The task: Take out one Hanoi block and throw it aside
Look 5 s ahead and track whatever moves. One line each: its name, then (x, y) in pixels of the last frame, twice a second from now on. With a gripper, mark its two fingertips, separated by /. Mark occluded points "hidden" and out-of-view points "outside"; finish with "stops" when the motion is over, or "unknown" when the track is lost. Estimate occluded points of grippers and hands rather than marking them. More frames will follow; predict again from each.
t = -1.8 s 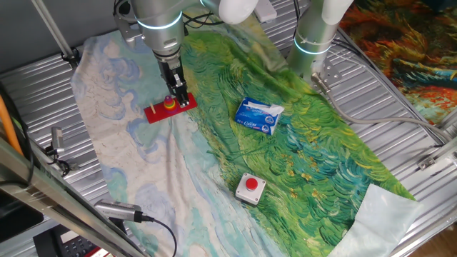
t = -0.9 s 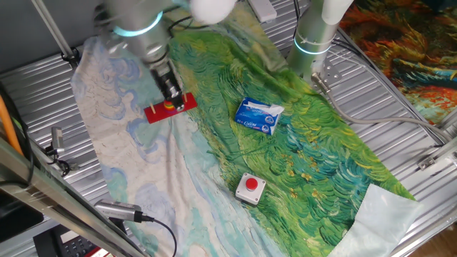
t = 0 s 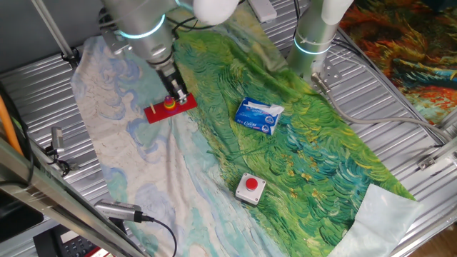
wooden block: hidden hidden hidden hidden hidden hidden (453, 23) (450, 32) (446, 41) (442, 53) (438, 63)
gripper: (183, 102)/(183, 102) (177, 102)/(177, 102) (172, 101)/(172, 101) (171, 100)/(171, 100) (170, 107)/(170, 107) (174, 127)/(174, 127) (182, 127)/(182, 127) (178, 115)/(178, 115) (179, 105)/(179, 105) stops

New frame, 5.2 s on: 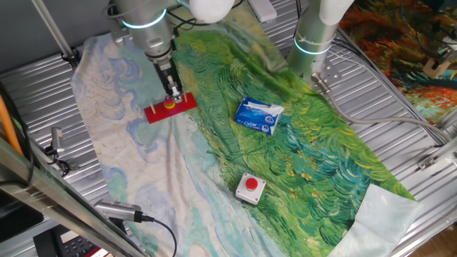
gripper: (179, 101)/(179, 101) (178, 100)/(178, 100) (173, 94)/(173, 94) (171, 97)/(171, 97) (167, 96)/(167, 96) (167, 99)/(167, 99) (167, 99)/(167, 99) (168, 101)/(166, 97) stops

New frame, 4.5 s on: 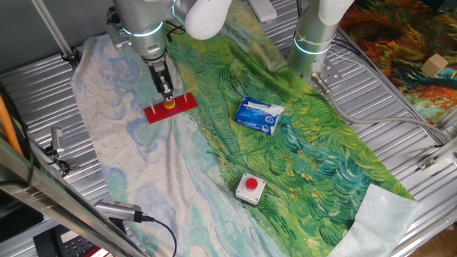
small purple Hanoi ring: (169, 99) (169, 99) (169, 99) (168, 94) (168, 89) (168, 92) (170, 104) (171, 117) (181, 138) (189, 141) (189, 141)
gripper: (168, 102)/(166, 98) (168, 102)/(166, 98) (169, 103)/(167, 99) (168, 102)/(167, 99) (167, 94)/(165, 91) (169, 96)/(167, 93) (170, 110)/(168, 107) (170, 113)/(169, 110) (170, 113)/(169, 109) (172, 117)/(166, 104) (174, 113)/(168, 98)

